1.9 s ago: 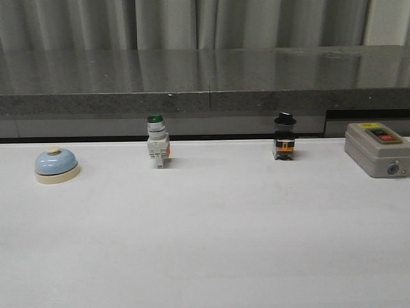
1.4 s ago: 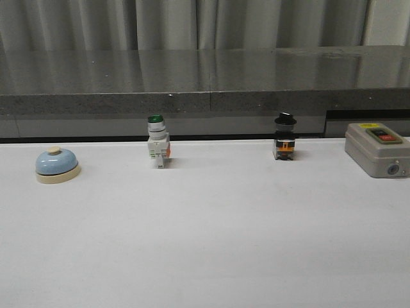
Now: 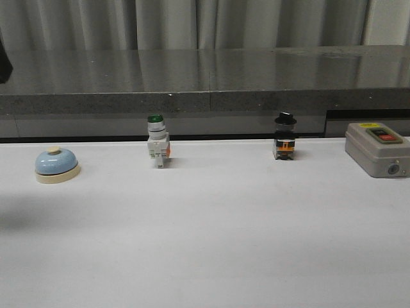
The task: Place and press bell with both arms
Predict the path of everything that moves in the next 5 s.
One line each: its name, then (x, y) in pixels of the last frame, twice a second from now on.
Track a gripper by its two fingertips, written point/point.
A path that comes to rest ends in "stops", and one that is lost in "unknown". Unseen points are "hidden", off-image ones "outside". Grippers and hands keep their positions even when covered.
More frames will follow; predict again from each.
blue bell with cream base: (57, 166) (57, 166) (57, 166) (59, 160) (68, 130) (139, 124) (208, 172) (218, 200) (216, 201) stops
robot's left gripper: outside (23, 117)/(64, 118) (35, 154)/(74, 156) (41, 169)/(74, 172) (42, 155)/(69, 156) (122, 115)/(150, 120) (197, 174)/(226, 184) (206, 197)/(234, 210) (201, 196)/(239, 213) (201, 176)/(243, 192) (136, 105)/(177, 111)

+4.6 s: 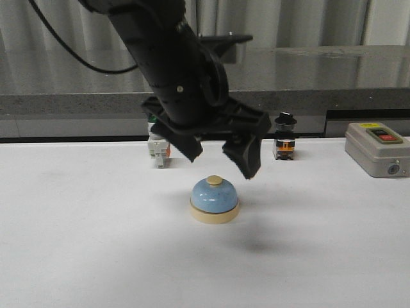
robot's left gripper: (202, 156)/(244, 170) (108, 107)/(149, 112) outside/(16, 107) outside outside outside outside outside outside stops

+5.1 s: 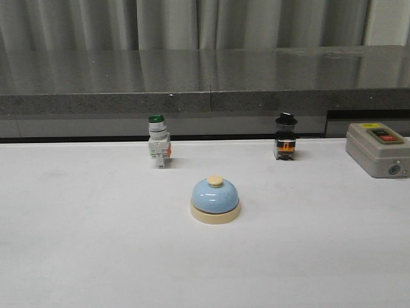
robot's right gripper: outside outside outside (326, 122)/(326, 122) (229, 148)/(229, 148) (218, 164)/(218, 164) (220, 175)/(220, 175) (304, 74)/(304, 74) outside outside outside

